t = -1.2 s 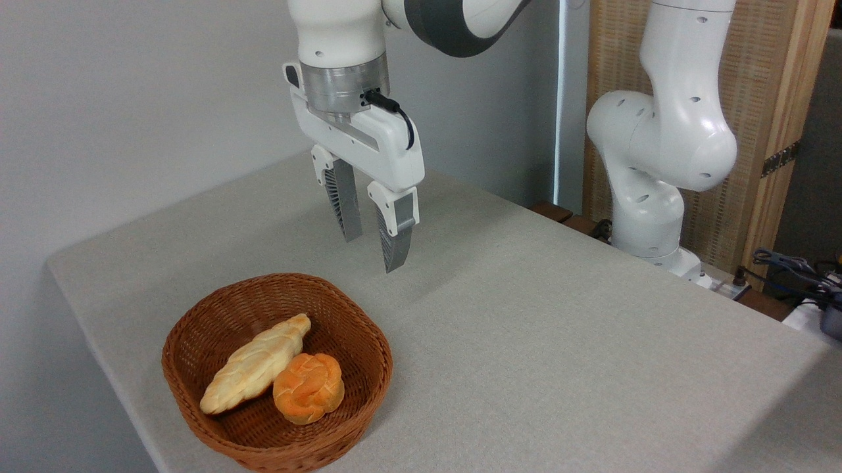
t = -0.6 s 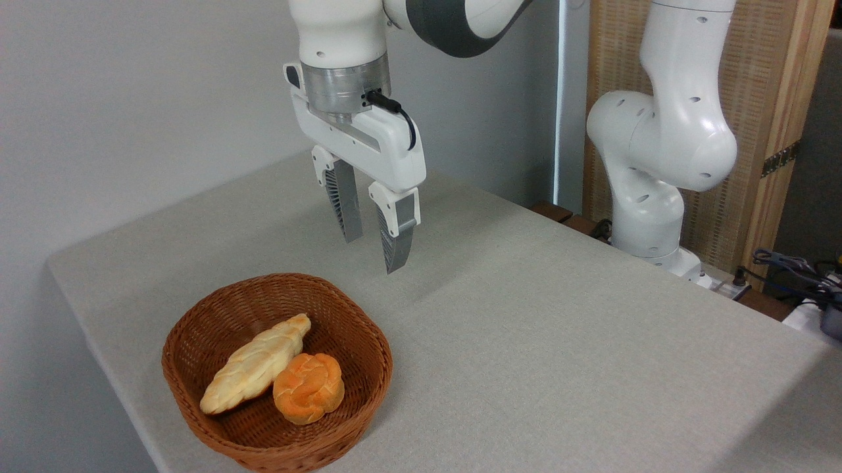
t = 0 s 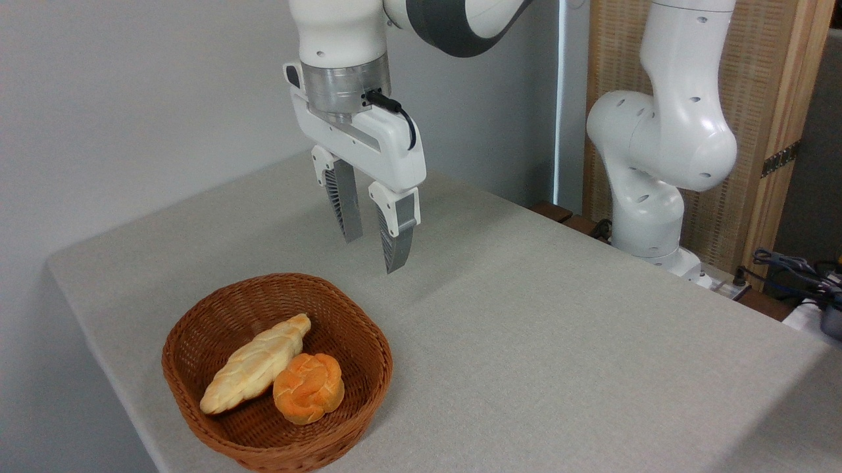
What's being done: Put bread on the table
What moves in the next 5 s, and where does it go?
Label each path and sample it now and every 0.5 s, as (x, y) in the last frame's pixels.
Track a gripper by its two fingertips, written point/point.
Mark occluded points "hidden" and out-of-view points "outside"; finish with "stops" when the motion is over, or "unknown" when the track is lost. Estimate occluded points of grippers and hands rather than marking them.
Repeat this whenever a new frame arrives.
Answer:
long pale braided bread: (255, 364) (255, 364) (255, 364) (255, 364) (255, 364) (253, 365) (251, 367) (251, 367) (247, 366) (249, 352) (281, 317)
robot gripper: (353, 239)/(393, 271) (353, 240)/(393, 271) (353, 240)/(393, 272) (329, 254)/(370, 287) (287, 294)/(332, 328) (266, 317)/(312, 352) (251, 334)/(297, 369) (256, 337)/(294, 367) (255, 335)/(283, 355) (253, 317)/(282, 336) (285, 282)/(313, 300)

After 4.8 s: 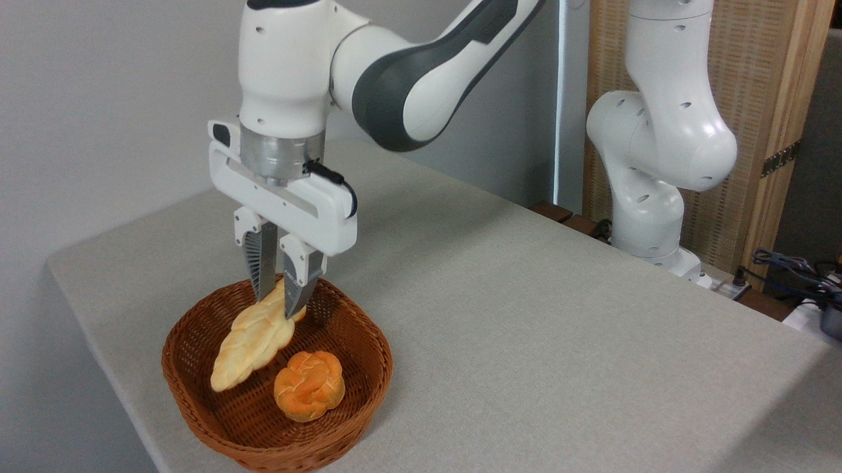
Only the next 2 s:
long pale braided bread: (258, 334) (316, 291) (374, 257) (401, 255) (415, 272)
robot gripper: (263, 298)/(292, 317) (318, 257)/(344, 275) (379, 232)/(399, 248) (399, 232)/(416, 247) (377, 230)/(398, 253)

